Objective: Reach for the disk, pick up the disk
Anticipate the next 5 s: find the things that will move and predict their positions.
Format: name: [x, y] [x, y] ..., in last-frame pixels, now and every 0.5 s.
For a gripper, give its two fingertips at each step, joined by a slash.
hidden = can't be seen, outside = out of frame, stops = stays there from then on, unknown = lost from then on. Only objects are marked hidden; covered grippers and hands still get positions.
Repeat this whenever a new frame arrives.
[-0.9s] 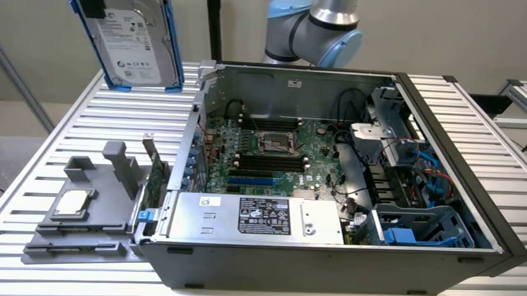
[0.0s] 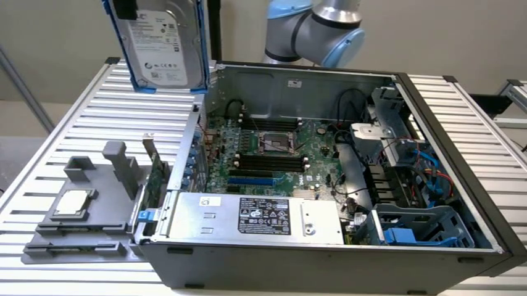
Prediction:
hard disk in blue caddy: [162, 40] [178, 42] [193, 45] [208, 48] [229, 51] [248, 54] [267, 58] [287, 62] [308, 67] [330, 72] [352, 77]
gripper: [134, 7]/[129, 16] [151, 10]/[147, 19] [169, 13]/[166, 22] [187, 16]/[184, 25] [205, 19]/[204, 29] [224, 23]/[223, 33] [242, 27]/[243, 37] [262, 30]/[263, 41] [282, 35]/[284, 46] [303, 40]/[306, 51] [323, 45]/[328, 56]

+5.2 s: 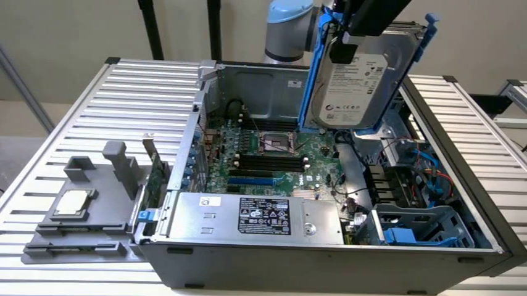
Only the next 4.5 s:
hard disk in blue caddy: [361, 80] [379, 85] [397, 90] [416, 97] [433, 106] [447, 115] [459, 123] [470, 133] [481, 143] [487, 149]
gripper: [332, 47]/[337, 58] [353, 52]/[359, 64] [374, 58]/[382, 70] [394, 65]/[402, 78] [411, 73]/[421, 87] [425, 81]/[436, 95] [436, 88]/[447, 104] [446, 96]/[459, 113] [458, 105]/[472, 123] [468, 115]/[482, 133]

